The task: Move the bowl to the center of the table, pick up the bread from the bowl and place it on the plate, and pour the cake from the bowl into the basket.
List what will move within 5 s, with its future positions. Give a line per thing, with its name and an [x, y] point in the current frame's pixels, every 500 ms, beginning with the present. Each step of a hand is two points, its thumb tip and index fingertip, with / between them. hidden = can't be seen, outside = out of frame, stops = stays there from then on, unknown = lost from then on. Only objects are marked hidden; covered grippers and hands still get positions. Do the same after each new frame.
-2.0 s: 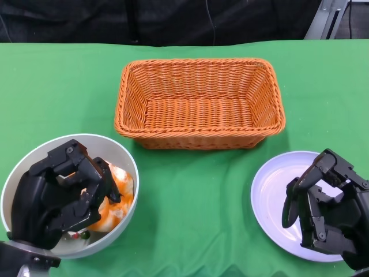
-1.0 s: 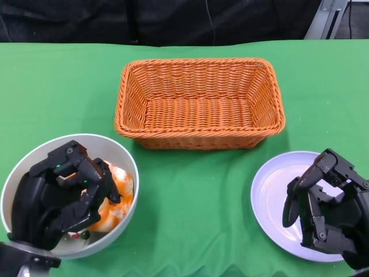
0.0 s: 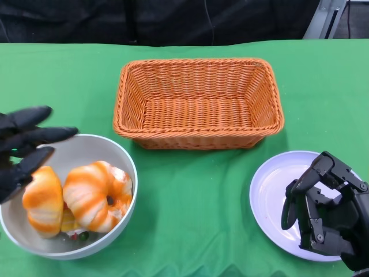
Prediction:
grey bowl: [69, 196] [69, 196] [69, 196] [69, 196] [69, 196] [69, 196] [73, 197] [89, 202] [98, 204] [111, 204] [122, 206]
ring-shaped bread: [98, 196] [98, 196] [98, 196] [98, 196] [98, 196] [98, 196] [101, 198] [118, 205] [127, 209] [139, 209] [150, 212]
oblong bread roll: [44, 201] [44, 201] [44, 201] [44, 201] [44, 201] [44, 201] [47, 202] [64, 204] [72, 204] [85, 204] [97, 205]
yellow cake slice: [80, 222] [80, 222] [80, 222] [80, 222] [80, 222] [80, 222] [83, 223] [98, 228] [105, 230] [117, 231] [127, 233]
left robot hand: [54, 149]/[51, 110] [31, 146]/[16, 91] [25, 148]/[4, 90] [29, 154]/[9, 101] [33, 160]/[14, 111] [33, 160]/[14, 115] [38, 160]/[19, 115] [57, 162]/[37, 114] [70, 156]/[44, 112] [83, 153]/[55, 111] [94, 154]/[67, 112]

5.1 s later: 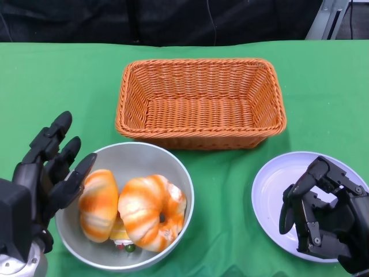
grey bowl: [125, 207] [135, 209] [149, 213] [162, 216] [173, 219] [173, 220] stops
ring-shaped bread: [152, 213] [162, 217] [176, 220] [188, 224] [199, 229] [198, 230] stops
oblong bread roll: [99, 205] [109, 208] [122, 210] [135, 214] [145, 218] [145, 220] [141, 220] stops
yellow cake slice: [129, 233] [139, 236] [152, 239] [164, 243] [175, 247] stops
left robot hand: [96, 154]/[69, 112] [106, 155]/[80, 113] [120, 158]/[96, 115] [131, 163]/[110, 117] [138, 169]/[119, 121] [128, 164]/[107, 112] [113, 156]/[89, 102] [94, 172]/[95, 144] [80, 178]/[88, 168] [77, 175]/[83, 169] [85, 174]/[90, 168]
right robot hand: [295, 193]/[289, 198] [295, 193]/[288, 198] [295, 193]/[288, 198] [294, 194]/[287, 199] [293, 196]/[286, 201] [293, 197]/[286, 201] [292, 197]/[285, 201] [293, 197]/[286, 201] [295, 198]/[289, 201] [300, 199]/[293, 201] [277, 206]/[265, 188]

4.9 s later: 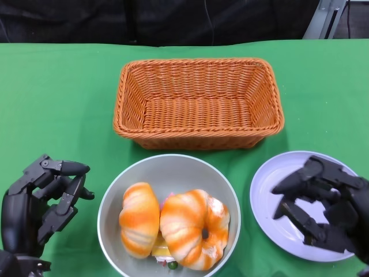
left robot hand: [84, 174]/[89, 168] [89, 171]/[95, 166] [92, 168]/[97, 162] [94, 168]/[99, 162] [97, 167]/[102, 162] [99, 167]/[104, 162] [99, 165]/[104, 159] stops
right robot hand: [283, 203]/[272, 192] [256, 218]/[234, 175] [248, 219]/[216, 163] [232, 225]/[199, 171] [216, 230]/[181, 178] [200, 235]/[163, 186] [203, 246]/[165, 200] [206, 249]/[167, 202] [206, 250]/[165, 202] [203, 250]/[163, 201] [199, 249]/[162, 199]

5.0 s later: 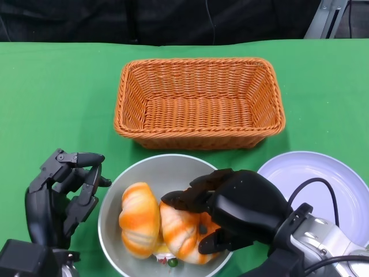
ring-shaped bread: [193, 227] [191, 228] [189, 229] [188, 231] [188, 232] [187, 234] [186, 236] [185, 239] [186, 236] [186, 224] [191, 207]
oblong bread roll: [140, 220] [138, 220] [136, 220] [135, 221] stops
yellow cake slice: [174, 246] [172, 246] [170, 247] [169, 248] [168, 249] [167, 250] [167, 250] [167, 250] [167, 249] [169, 248] [171, 248]
left robot hand: [100, 164]/[104, 158] [100, 164]/[104, 158] [99, 164]/[104, 158] [99, 164]/[103, 158] [98, 165]/[103, 159] [98, 165]/[103, 159] [98, 166]/[102, 161] [98, 168]/[102, 162] [99, 169]/[103, 164] stops
right robot hand: [198, 249]/[161, 199] [194, 250]/[157, 202] [192, 250]/[154, 203] [188, 249]/[153, 206] [185, 247]/[153, 208] [181, 246]/[152, 211] [179, 245]/[153, 213] [178, 244]/[153, 214] [179, 240]/[157, 211] [179, 227]/[159, 198] [185, 209]/[166, 180]

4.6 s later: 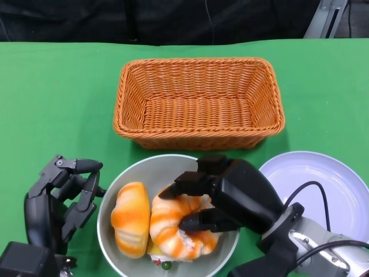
ring-shaped bread: [186, 222] [192, 205] [198, 188] [209, 170] [233, 155] [260, 157] [288, 170] [315, 182] [317, 198] [324, 202] [323, 203]
left robot hand: [98, 170]/[103, 165] [96, 171]/[101, 166] [95, 172]/[99, 166] [93, 173]/[98, 168] [91, 174]/[95, 169] [89, 174]/[93, 169] [86, 174]/[90, 168] [84, 174]/[87, 168] stops
right robot hand: [179, 225]/[159, 196] [186, 207]/[168, 178] [192, 189]/[176, 160] [206, 170]/[194, 140] [232, 151]/[226, 121] [261, 151]/[257, 122] [289, 161]/[285, 136] [317, 172]/[313, 149] [318, 188]/[316, 166] [325, 192]/[324, 172] [324, 193]/[323, 174]

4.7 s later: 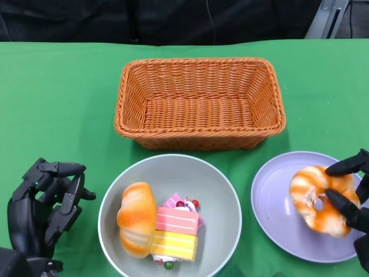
ring-shaped bread: [325, 201] [321, 205] [318, 208] [314, 212] [313, 207] [311, 201] [305, 180] [302, 171] stops
lavender plate: [313, 207] [313, 207] [313, 207] [313, 207] [311, 203] [308, 200] [307, 194] stops
right robot hand: [326, 191]/[326, 171] [322, 194]/[322, 176] [319, 198]/[318, 181] [315, 201]/[314, 185] [317, 199]/[313, 181] [318, 197]/[313, 176] [317, 194]/[316, 167] [316, 188]/[318, 164] [315, 181]/[319, 164] [280, 191]/[278, 168] [249, 202]/[239, 169]

